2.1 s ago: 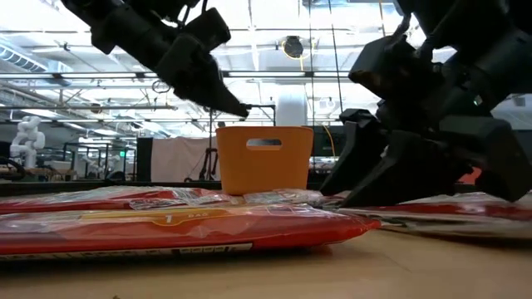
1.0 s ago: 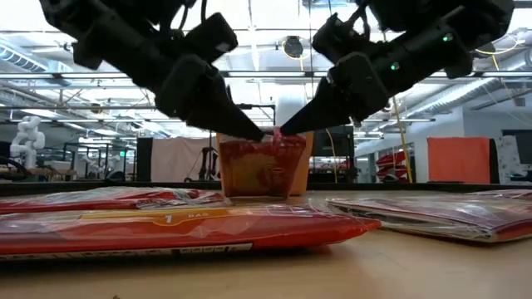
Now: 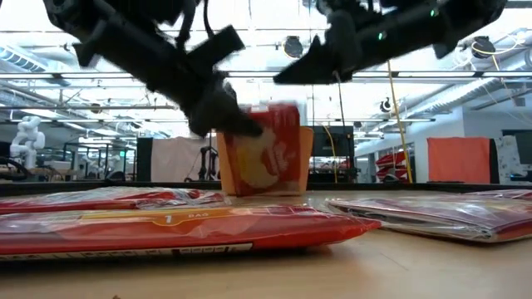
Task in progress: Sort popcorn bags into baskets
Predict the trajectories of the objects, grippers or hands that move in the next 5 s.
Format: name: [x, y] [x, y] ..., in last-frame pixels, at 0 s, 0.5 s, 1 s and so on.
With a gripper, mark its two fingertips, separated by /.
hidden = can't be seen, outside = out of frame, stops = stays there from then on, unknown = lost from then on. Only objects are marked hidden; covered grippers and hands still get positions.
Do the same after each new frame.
red popcorn bag: [263, 149] [270, 84] [290, 35] [299, 19] [309, 19] [315, 15] [316, 10] [305, 20] [299, 17] [295, 10] [297, 18]
robot's left gripper: [261, 128]/[262, 129] [258, 50]/[258, 50] outside outside [264, 2]/outside [258, 31]/[267, 11] [274, 27]/[281, 5] [285, 33]/[289, 20] [285, 27]/[286, 25] [285, 16]/[286, 13] [287, 23]/[288, 20]
robot's right gripper: [275, 83]/[276, 84] [318, 90]/[317, 94] [319, 52]/[320, 62] [310, 16]/[309, 20] [317, 17]/[317, 19] [331, 23]/[331, 25] [322, 6]/[322, 8] [310, 15]/[310, 17] [312, 8]/[311, 16] outside/[312, 4] [304, 11]/[303, 16]

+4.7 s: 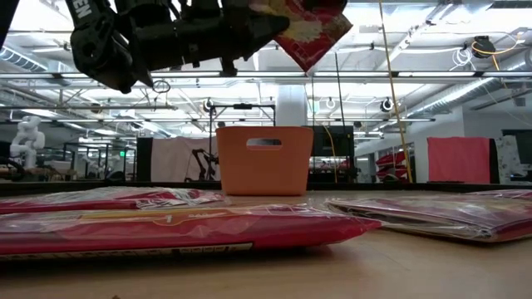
red popcorn bag: [297, 17] [297, 19] [291, 29] [281, 71] [273, 108] [275, 123] [275, 138] [275, 144] [276, 153] [277, 159] hidden
orange basket: [264, 160] [264, 160] [264, 160] [264, 160] [264, 160] [265, 160] [275, 160] stops
robot's left gripper: [287, 21]/[288, 19] [288, 26]/[289, 23] [258, 65]/[265, 49] [217, 83]/[223, 77] [213, 90]/[216, 85] [213, 86]/[215, 82] [213, 86]/[215, 82] [213, 86]/[215, 82] [210, 92]/[212, 89] [216, 86]/[219, 80] [219, 79]/[222, 73]
robot's right gripper: [306, 6]/[304, 15] [304, 12]/[304, 13] [303, 25]/[303, 26] [289, 66]/[289, 67] [285, 110]/[285, 110] [286, 120]/[286, 121] [285, 131]/[285, 132] [281, 131]/[281, 132] [282, 146]/[282, 147] [275, 146]/[274, 147] [270, 145]/[270, 143]

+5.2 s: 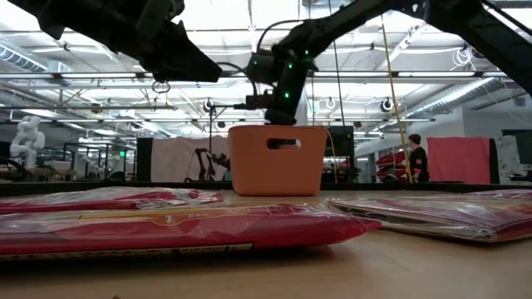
robot's left gripper: [219, 79]/[222, 73] [221, 77]/[224, 72] [222, 75]/[225, 69] [222, 76]/[225, 70] [221, 78]/[224, 71] [222, 75]/[225, 68] [223, 72]/[226, 64] [223, 114]/[228, 113] [236, 145]/[242, 147] [231, 149]/[237, 151] [236, 130]/[240, 129]
robot's right gripper: [270, 155]/[270, 153] [272, 177]/[272, 177] [258, 149]/[258, 149] [257, 169]/[258, 169] [261, 101]/[261, 101] [279, 125]/[279, 125] [270, 138]/[270, 138] [263, 119]/[263, 119] [287, 115]/[287, 115] [320, 146]/[320, 146] [327, 162]/[327, 162]

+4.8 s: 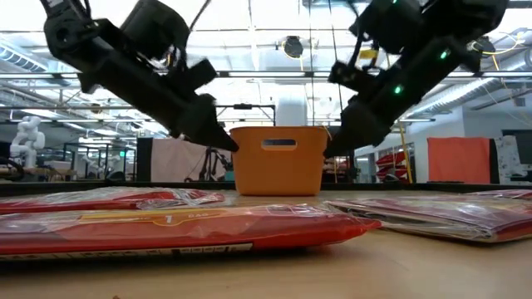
red popcorn bag: [112, 200] [112, 200] [112, 200] [112, 200] [112, 200] [112, 200] [112, 200] [112, 200] [121, 200] [131, 200] [133, 200]
robot's left gripper: [232, 147]/[238, 148] [236, 127]/[240, 126] [236, 127]/[240, 126] [234, 112]/[236, 107] [208, 45]/[202, 28] [40, 96]/outside [6, 136]/outside [58, 183]/[24, 203] [88, 177]/[40, 215] [116, 189]/[105, 203] [137, 173]/[137, 174]
robot's right gripper: [326, 156]/[326, 156] [319, 156]/[319, 156] [315, 155]/[315, 155] [325, 166]/[325, 166] [320, 110]/[320, 110] [342, 86]/[342, 86] [340, 92]/[340, 92] [342, 91]/[342, 91] [342, 92]/[342, 92] [342, 92]/[342, 92] [332, 86]/[332, 86]

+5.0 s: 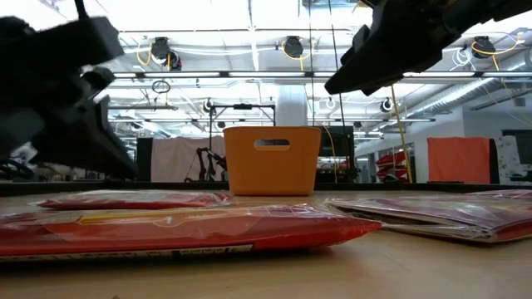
red popcorn bag: [133, 200] [133, 200] [133, 200] [139, 200] [147, 194] [157, 177] [167, 160] [182, 134] [183, 135] [186, 120] [201, 79]
robot's left gripper: [137, 173]/[137, 174] [120, 182]/[114, 189] [126, 182]/[105, 211] [121, 202]/[109, 219] [122, 204]/[114, 214] [129, 198]/[121, 209] [137, 124]/[128, 134] [145, 90]/[136, 102] [164, 117]/[160, 143] [166, 146]/[165, 148] [181, 83]/[181, 84]
robot's right gripper: [332, 86]/[332, 86] [307, 86]/[306, 88] [271, 171]/[270, 169] [243, 206]/[241, 187] [242, 205]/[232, 186] [213, 210]/[212, 208] [207, 152]/[207, 152] [218, 103]/[218, 103] [219, 103]/[219, 103] [221, 101]/[221, 101] [296, 42]/[297, 44]

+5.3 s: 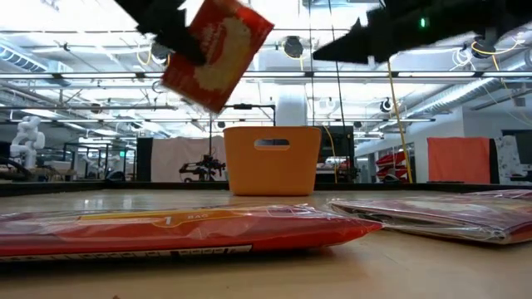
red popcorn bag: [218, 51] [255, 48] [255, 53] [254, 56] [254, 56] [262, 46] [278, 27] [295, 23] [297, 20] [291, 23] [283, 32]
robot's left gripper: [205, 62]/[206, 63] [249, 52]/[249, 51] [242, 67]/[242, 65] [242, 65]/[243, 64] [241, 67]/[241, 66] [243, 61]/[246, 54] [225, 41]/[231, 32] [228, 67]/[233, 59] [240, 20]/[250, 6] [239, 12]/[247, 0] [241, 9]/outside
robot's right gripper: [313, 56]/[317, 55] [312, 45]/[318, 46] [303, 8]/[306, 8] [274, 11]/[275, 20] [266, 34]/[266, 38] [277, 29]/[277, 30] [302, 6]/[302, 7] [316, 17]/[316, 17] [317, 12]/[317, 13] [308, 22]/[308, 22] [303, 26]/[303, 27]

